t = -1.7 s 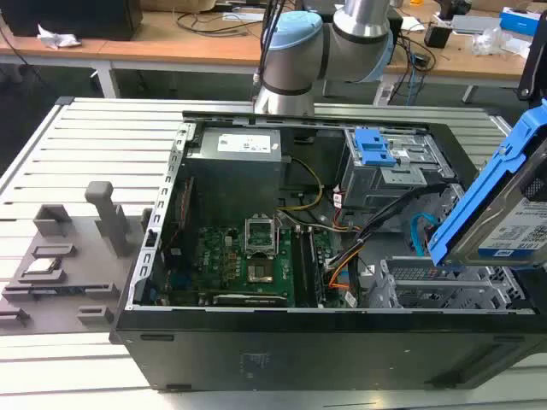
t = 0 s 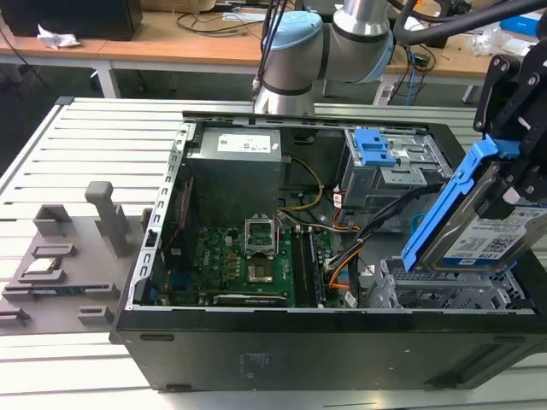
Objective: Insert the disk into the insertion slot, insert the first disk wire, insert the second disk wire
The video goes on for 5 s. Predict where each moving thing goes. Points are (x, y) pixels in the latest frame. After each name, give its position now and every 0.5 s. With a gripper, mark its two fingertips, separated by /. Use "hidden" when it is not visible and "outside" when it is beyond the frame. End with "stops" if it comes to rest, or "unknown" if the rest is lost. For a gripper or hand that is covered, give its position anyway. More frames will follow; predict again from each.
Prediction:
hard disk in blue caddy: (490, 211) (487, 212) (483, 212) (481, 213) (478, 213) (473, 216) (468, 222) (463, 228) (458, 235) (454, 241) (450, 246)
black two-finger gripper: (491, 215)/(487, 203) (487, 216)/(484, 204) (484, 217)/(481, 205) (482, 217)/(478, 205) (479, 218)/(475, 206) (474, 220)/(471, 208) (469, 226)/(465, 214) (463, 233)/(461, 221) (459, 239)/(456, 227) (455, 245)/(452, 233) (450, 250)/(448, 238)

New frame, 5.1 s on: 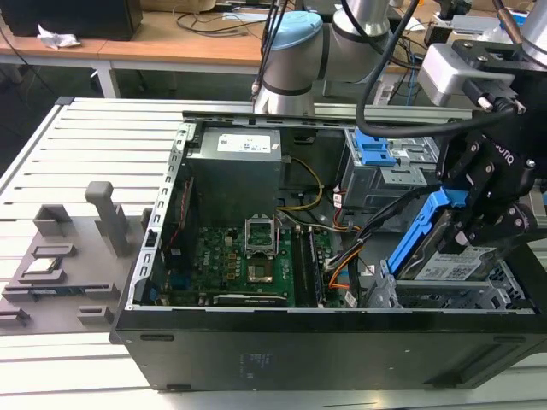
hard disk in blue caddy: (450, 247) (449, 248) (432, 277) (425, 289) stops
black two-finger gripper: (450, 251)/(447, 239) (449, 252)/(446, 240) (447, 251)/(441, 236) (445, 248)/(439, 236) (442, 243)/(440, 238) (441, 243)/(439, 238) (441, 243)/(439, 238) (447, 244)/(444, 238) (455, 242)/(452, 236) (459, 231)/(456, 225) (460, 229)/(457, 221)

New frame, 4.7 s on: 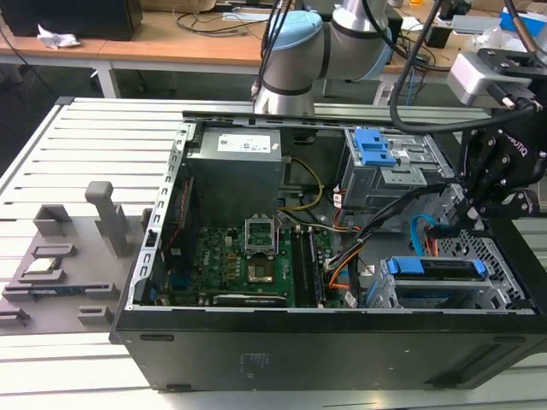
red and orange power cable with black plug: (438, 240) (438, 240) (438, 240) (438, 240) (438, 240) (438, 240) (438, 240) (438, 240) (442, 245) (445, 250) (445, 251)
black two-finger gripper: (461, 227)/(458, 220) (459, 230)/(456, 221) (458, 233)/(454, 223) (457, 236)/(452, 224) (456, 239)/(450, 225) (455, 239)/(449, 225) (454, 238)/(449, 226) (452, 236)/(450, 230) (459, 249)/(456, 243) (463, 258)/(461, 252) (461, 260)/(459, 254)

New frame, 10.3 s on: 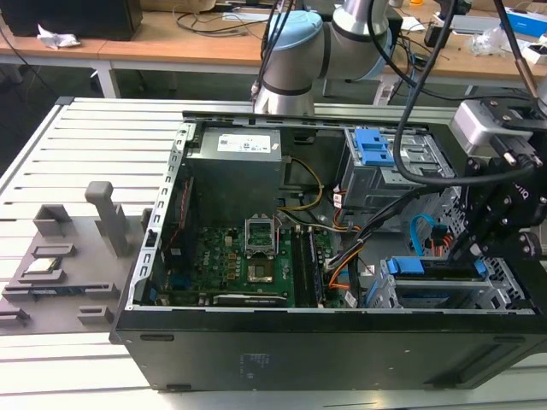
black two-finger gripper: (461, 262)/(458, 256) (460, 263)/(458, 257) (460, 264)/(457, 258) (459, 265)/(457, 259) (461, 263)/(459, 257) (467, 255)/(465, 249) (473, 248)/(471, 242) (481, 236)/(479, 230) (494, 219)/(491, 213) (500, 219)/(492, 207) (504, 225)/(488, 201)

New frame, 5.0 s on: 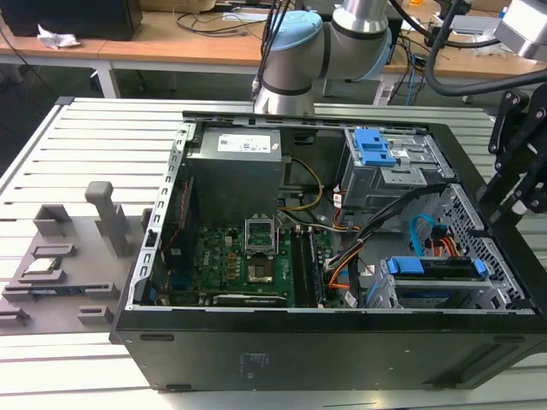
black two-finger gripper: (504, 225)/(488, 201) (491, 231)/(478, 203) (478, 237)/(467, 209) (463, 243)/(453, 218) (448, 249)/(438, 227) (446, 249)/(438, 232) (444, 249)/(438, 237) (442, 249)/(439, 242) (445, 252)/(442, 245) (447, 255)/(444, 249) (443, 257)/(440, 250)

